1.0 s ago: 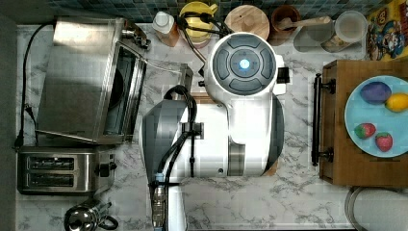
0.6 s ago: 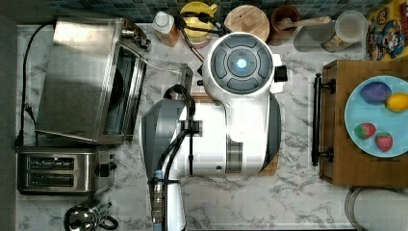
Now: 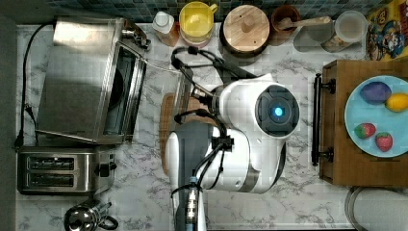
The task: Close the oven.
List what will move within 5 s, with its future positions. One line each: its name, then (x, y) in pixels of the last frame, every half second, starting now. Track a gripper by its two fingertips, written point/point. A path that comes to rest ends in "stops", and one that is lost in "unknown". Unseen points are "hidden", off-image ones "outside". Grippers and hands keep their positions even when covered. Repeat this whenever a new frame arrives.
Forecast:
glass toaster oven door: (160, 104) (160, 104) (160, 104) (160, 104) (160, 104) (160, 104) (160, 104) (160, 104) (159, 103) (150, 101) (135, 96)
gripper: (215, 99)/(209, 96) (214, 110)/(209, 108) (209, 110)/(204, 109) (214, 113)/(211, 112) (207, 114)/(204, 114) (193, 112)/(190, 112) (191, 112)/(187, 111) (190, 113)/(187, 112) (188, 111)/(184, 110) (171, 104)/(166, 104) (143, 97)/(137, 97)

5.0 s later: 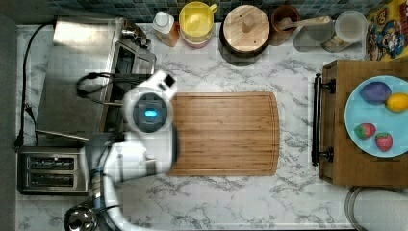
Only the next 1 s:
glass toaster oven door: (135, 96) (124, 93) (123, 93)
gripper: (143, 97)/(137, 97) (110, 92)/(104, 92) (101, 96)/(95, 96)

